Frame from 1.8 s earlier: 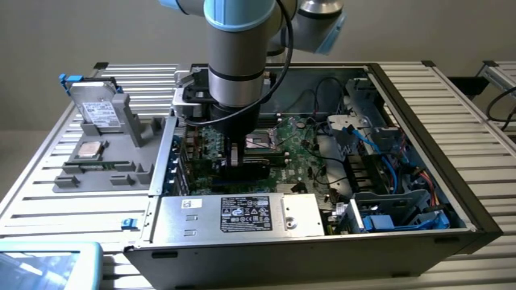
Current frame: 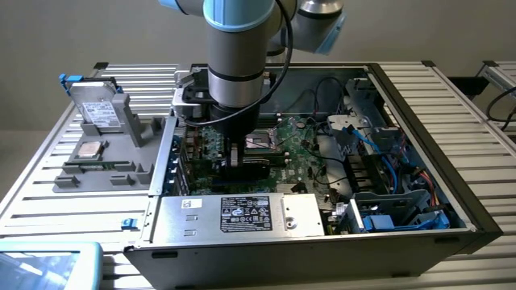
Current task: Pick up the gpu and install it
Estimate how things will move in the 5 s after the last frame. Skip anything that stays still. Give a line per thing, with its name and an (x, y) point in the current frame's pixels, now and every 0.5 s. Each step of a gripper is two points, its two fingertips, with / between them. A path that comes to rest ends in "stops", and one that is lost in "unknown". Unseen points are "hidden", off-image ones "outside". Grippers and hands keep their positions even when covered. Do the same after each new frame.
gripper: (232, 167)/(232, 175) (232, 167)/(232, 175) (232, 168)/(233, 175) (232, 168)/(233, 175) (232, 167)/(233, 175) (232, 165)/(233, 176) (232, 159)/(232, 172) (232, 151)/(232, 164) (232, 143)/(232, 157) stops

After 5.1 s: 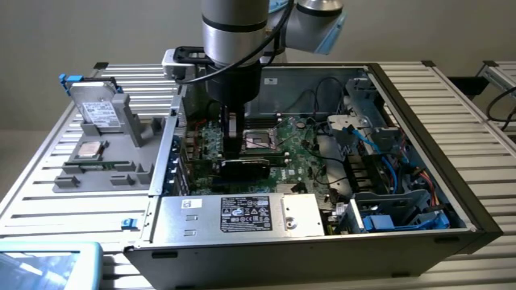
gripper: (231, 143)/(232, 156) (231, 145)/(232, 154) (231, 149)/(232, 150) (230, 150)/(230, 151) (229, 152)/(229, 153) (227, 153)/(227, 154) (226, 154)/(226, 155) (225, 154)/(225, 155) stops

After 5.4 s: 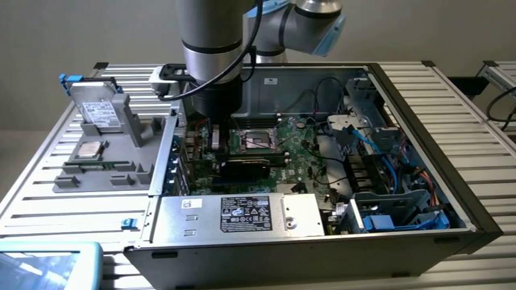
gripper: (222, 157)/(222, 158) (222, 158)/(222, 159) (222, 159)/(222, 160) (221, 155)/(221, 156) (229, 154)/(229, 154) (236, 154)/(236, 155) (236, 156)/(236, 156) (236, 157)/(236, 158) (235, 159)/(235, 160) (235, 158)/(235, 158) (234, 151)/(234, 152)

